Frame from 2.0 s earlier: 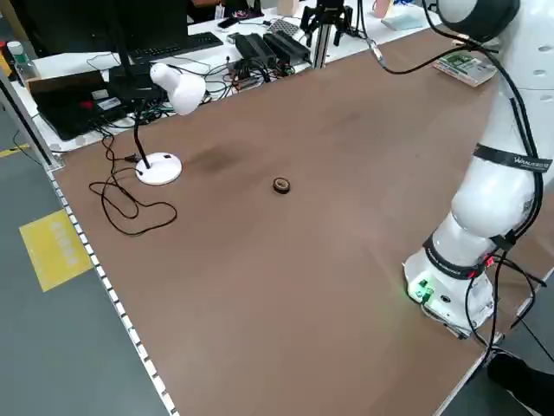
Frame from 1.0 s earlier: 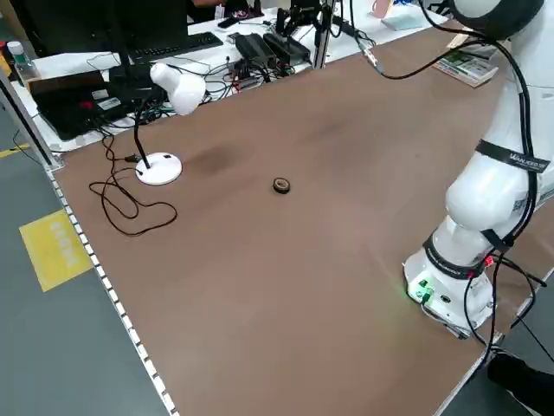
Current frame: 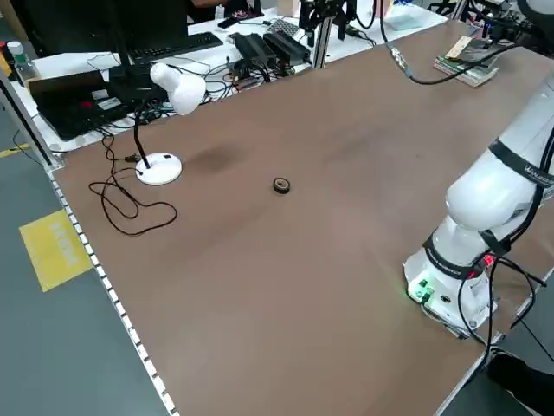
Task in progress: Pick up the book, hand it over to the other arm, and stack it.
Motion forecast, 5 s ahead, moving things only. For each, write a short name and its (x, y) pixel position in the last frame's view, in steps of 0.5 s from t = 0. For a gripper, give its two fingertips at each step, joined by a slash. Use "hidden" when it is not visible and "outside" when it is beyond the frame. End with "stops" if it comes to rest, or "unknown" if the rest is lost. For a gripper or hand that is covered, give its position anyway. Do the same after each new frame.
right gripper: (489, 44)/(493, 49) (488, 45)/(492, 50) (486, 46)/(490, 51) (483, 48)/(487, 52) (481, 49)/(485, 53) (479, 51)/(484, 55) (478, 52)/(483, 56) (481, 54)/(486, 57) (483, 55)/(488, 57) stops

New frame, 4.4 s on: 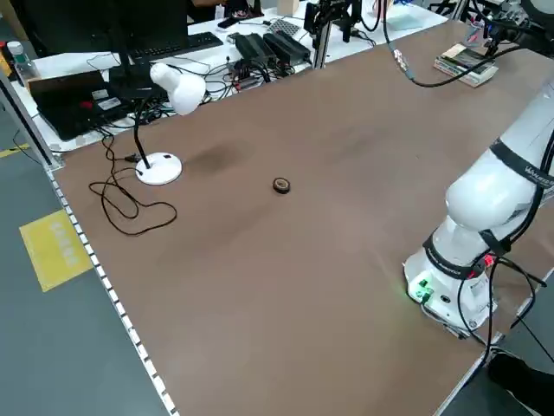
right gripper: (485, 56)/(490, 58) (486, 57)/(491, 59) (487, 58)/(492, 60) (488, 56)/(493, 58) (489, 49)/(493, 51) (490, 43)/(493, 44) (486, 37)/(489, 38) (479, 28)/(483, 29) (475, 22)/(480, 23) outside outside

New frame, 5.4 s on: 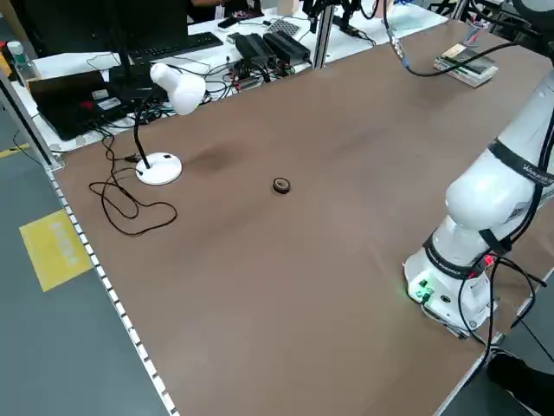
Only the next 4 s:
left gripper: (313, 32)/(345, 29) (313, 25)/(344, 21) (313, 18)/(344, 14) (314, 14)/(345, 10) stops

